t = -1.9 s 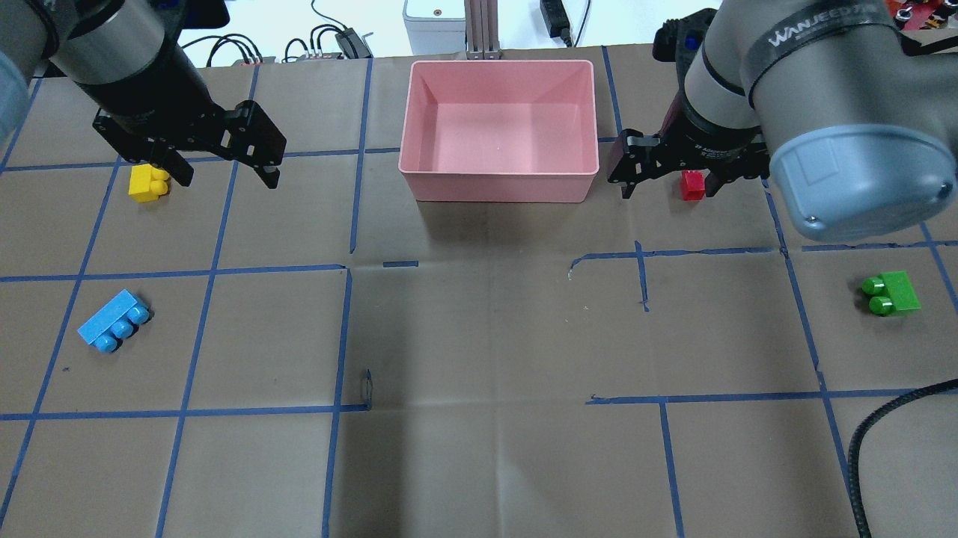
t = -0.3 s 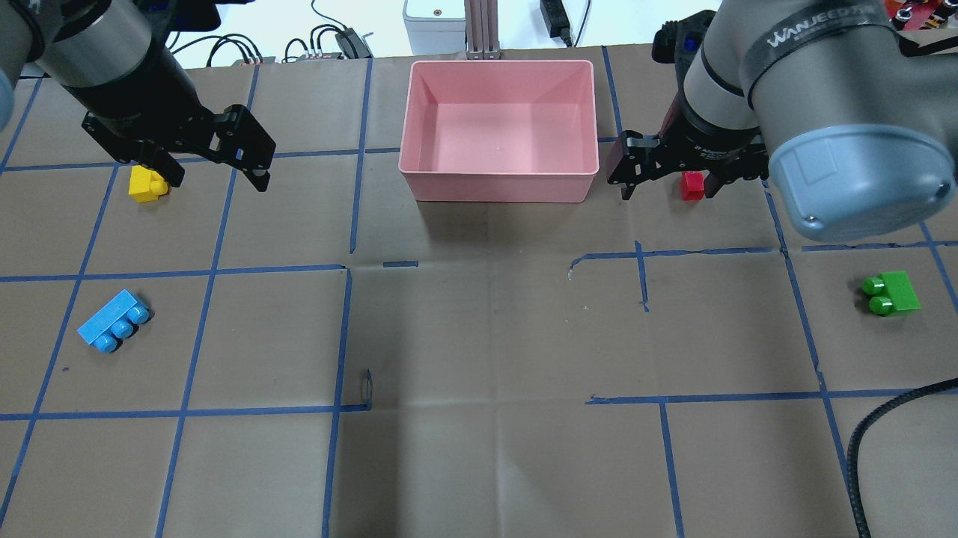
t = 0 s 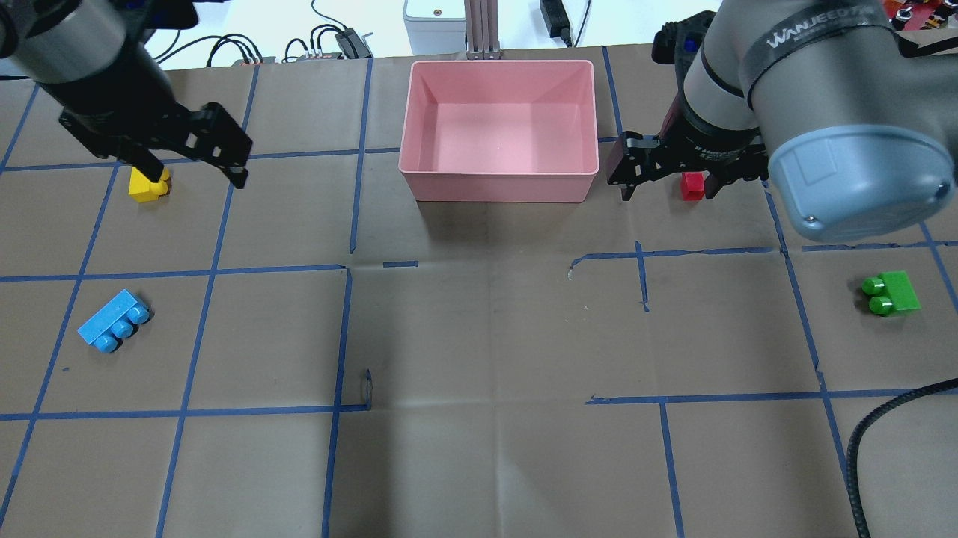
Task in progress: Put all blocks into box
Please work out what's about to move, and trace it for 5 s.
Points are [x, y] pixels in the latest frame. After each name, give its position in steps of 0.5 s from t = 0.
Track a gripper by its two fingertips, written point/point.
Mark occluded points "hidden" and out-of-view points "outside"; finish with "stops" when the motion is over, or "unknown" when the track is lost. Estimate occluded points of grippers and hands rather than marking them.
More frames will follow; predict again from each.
robot's left gripper: [114, 177]/[190, 181] outside/[32, 211] outside outside [26, 277]/[50, 320] [67, 296]/[93, 333] [89, 299]/[116, 333] [99, 302]/[125, 336] [110, 308]/[135, 340] [111, 302]/[136, 335] [117, 303]/[137, 330]
robot's right gripper: [628, 196]/[703, 194] [630, 201]/[705, 199] [670, 199]/[741, 192] [742, 203]/[812, 193] [795, 225]/[866, 223] [887, 243]/outside [878, 285]/[940, 277] [867, 293]/[924, 286] [863, 292]/[918, 285] [861, 294]/[912, 288] [869, 295]/[911, 289]

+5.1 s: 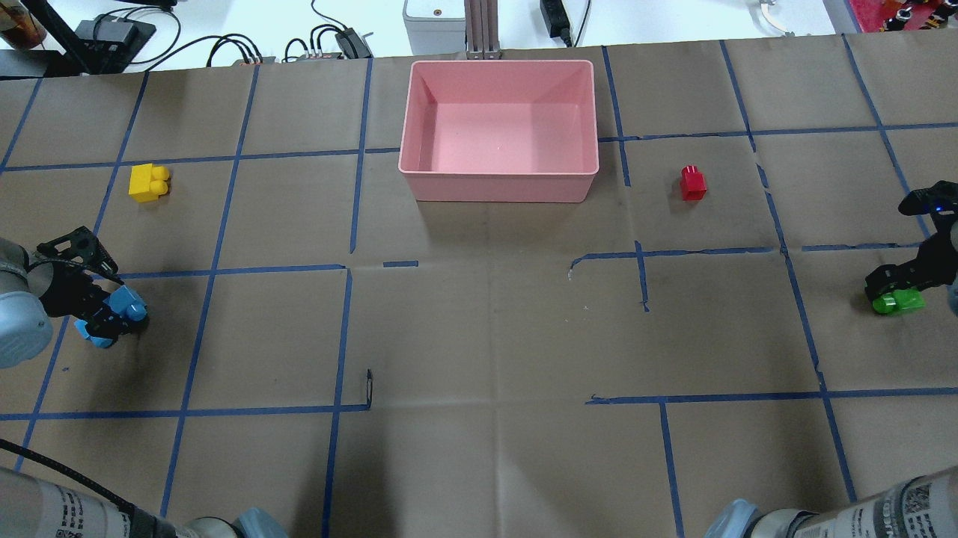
blue block: [111, 317] [105, 315] [63, 282] [39, 230] [110, 171] [219, 115] [325, 86] [459, 118] [474, 155] stops
green block: [895, 293] [933, 253] [882, 154] [659, 97] [581, 65] [551, 88] [551, 114] stops
robot's left gripper: [117, 304]/[136, 329] [111, 303]/[130, 325] [65, 270]/[92, 288] [39, 223]/[74, 224] [95, 170]/[135, 164] [203, 110]/[242, 100] [341, 85]/[378, 71] [447, 115]/[480, 102] [449, 112]/[498, 95] [360, 54]/[416, 37] [221, 44]/[280, 31]
robot's right gripper: [873, 293]/[911, 288] [908, 252]/[948, 244] [843, 152]/[882, 136] [630, 97]/[668, 87] [537, 57]/[572, 50] [526, 44]/[578, 33] [591, 55]/[649, 43] [708, 107]/[772, 103] [713, 147]/[770, 145] [677, 154]/[727, 152] [666, 158]/[714, 156]

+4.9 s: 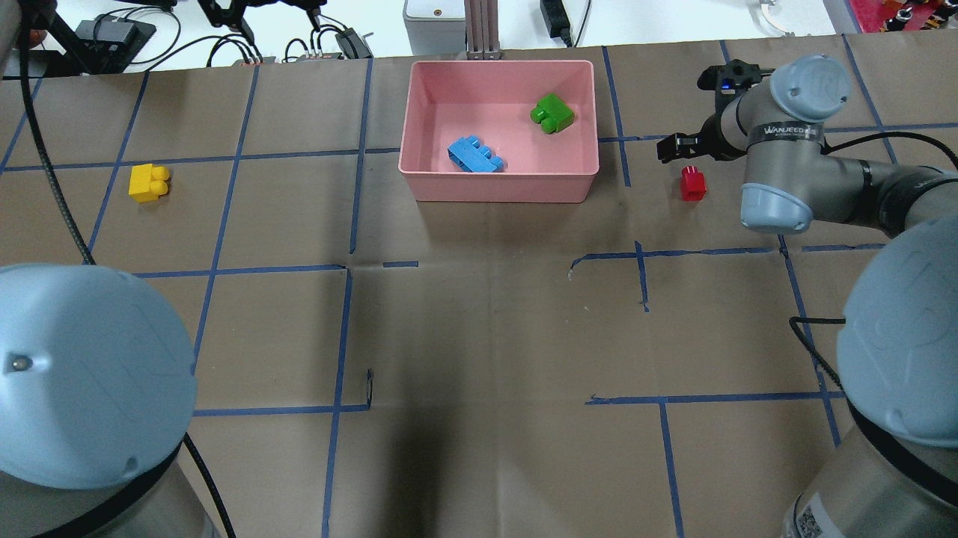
red block: [693, 184] [693, 184] [692, 184] [675, 172] [628, 129] [582, 87] [534, 86] [502, 133] stops
yellow block: [148, 182] [148, 182] [148, 182] [148, 182] [148, 182] [148, 182] [144, 181] [130, 166] [154, 120] [211, 80] [388, 83]
robot's left gripper: [243, 42]/[302, 29] [113, 65]/[172, 55] [73, 128]/[125, 119] [92, 168]/[140, 161] [115, 184]/[160, 177] [127, 191]/[167, 184] [134, 189]/[162, 185] [122, 178]/[152, 173] [93, 128]/[127, 124] [197, 85]/[233, 76] [375, 91]/[407, 73]
robot's right gripper: [666, 158]/[715, 155] [664, 176]/[712, 173] [667, 186]/[707, 184] [682, 177]/[700, 176] [687, 125]/[708, 124] [577, 85]/[597, 84] [529, 66]/[549, 64] [530, 70]/[582, 63] [579, 85]/[644, 78] [631, 152]/[715, 144] [653, 222]/[738, 217]

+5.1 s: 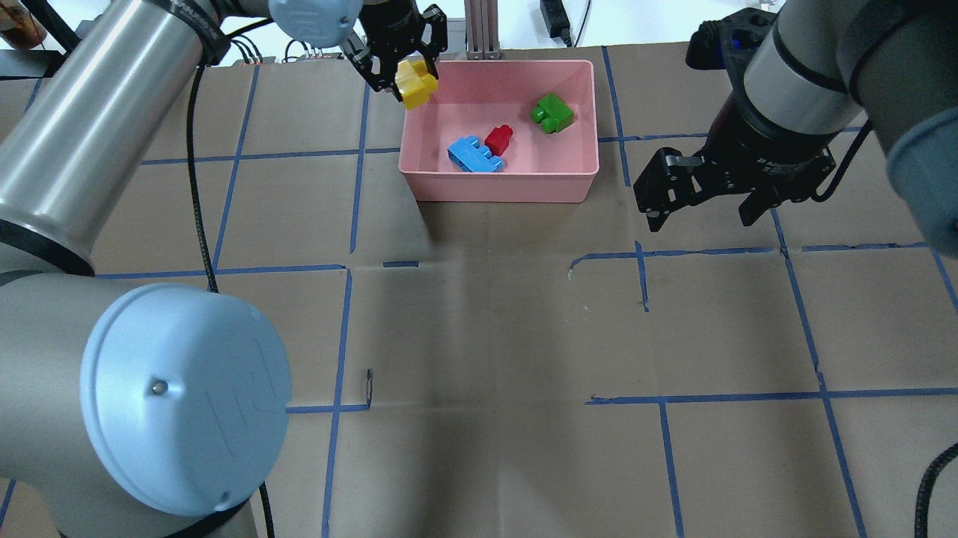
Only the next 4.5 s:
yellow block: [416, 84] [462, 104] [496, 112] stops
robot's left gripper: [395, 95]/[426, 76] [444, 114]/[472, 93] [415, 90]/[460, 59] [294, 63]/[355, 45] [239, 102]/[308, 104] [231, 153]/[302, 160] stops
robot's right gripper: [654, 223]/[738, 219] [670, 221]/[755, 216] [685, 217]/[771, 215] [685, 217]/[770, 215] [684, 227]/[768, 226] stops

